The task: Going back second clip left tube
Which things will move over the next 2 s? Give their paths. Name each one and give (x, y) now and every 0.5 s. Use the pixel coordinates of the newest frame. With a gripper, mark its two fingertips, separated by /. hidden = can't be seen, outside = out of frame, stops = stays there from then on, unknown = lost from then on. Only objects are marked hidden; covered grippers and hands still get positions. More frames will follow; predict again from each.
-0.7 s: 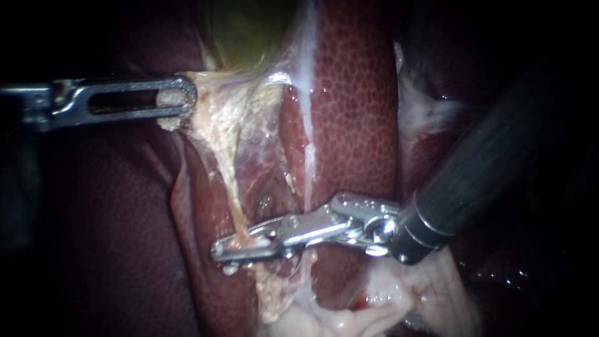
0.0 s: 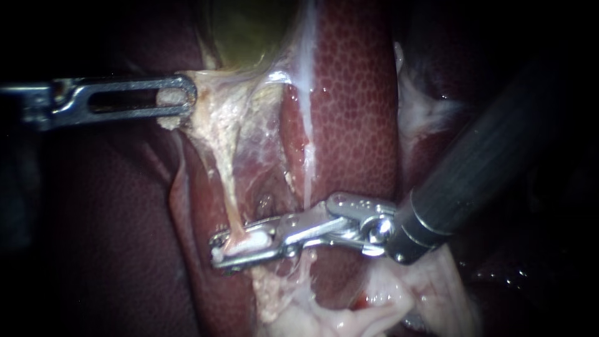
left gripper: (196, 93)/(191, 108) (195, 92)/(190, 107) (194, 92)/(189, 107) (198, 93)/(193, 108) (214, 96)/(210, 111)
right gripper: (213, 240)/(214, 266) (236, 222)/(241, 265) (271, 202)/(279, 252) (330, 172)/(337, 227) (354, 166)/(361, 224)

